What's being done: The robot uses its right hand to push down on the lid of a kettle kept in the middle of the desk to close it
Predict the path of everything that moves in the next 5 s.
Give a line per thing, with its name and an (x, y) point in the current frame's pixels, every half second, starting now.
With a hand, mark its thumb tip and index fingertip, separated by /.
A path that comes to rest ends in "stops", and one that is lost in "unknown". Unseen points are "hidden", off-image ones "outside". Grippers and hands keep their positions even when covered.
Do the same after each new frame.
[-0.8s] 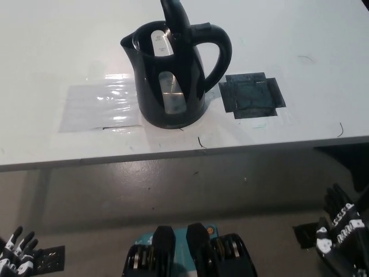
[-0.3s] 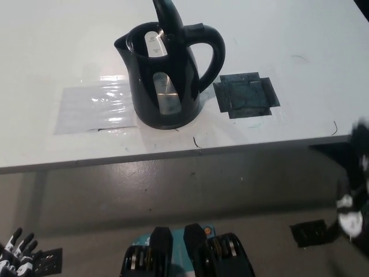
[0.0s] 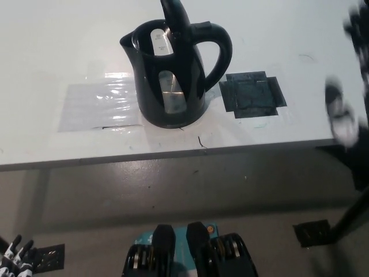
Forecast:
black kettle lid: (175, 12) (178, 12) (172, 12) (172, 13) (163, 22) (160, 33) (158, 35) (158, 34) (158, 35) (159, 35) (152, 38)
left robot hand: (35, 249)/(20, 235) (28, 276)/(14, 264) outside outside outside outside outside outside outside outside outside
right robot hand: (331, 80)/(363, 0) (223, 5)/(245, 0) (148, 0)/(167, 0) outside (94, 0)/(131, 0) (84, 40)/(120, 2) (96, 106)/(121, 62) (95, 106)/(122, 54) (92, 76)/(126, 0) (163, 131)/(197, 39) (281, 238)/(307, 157)

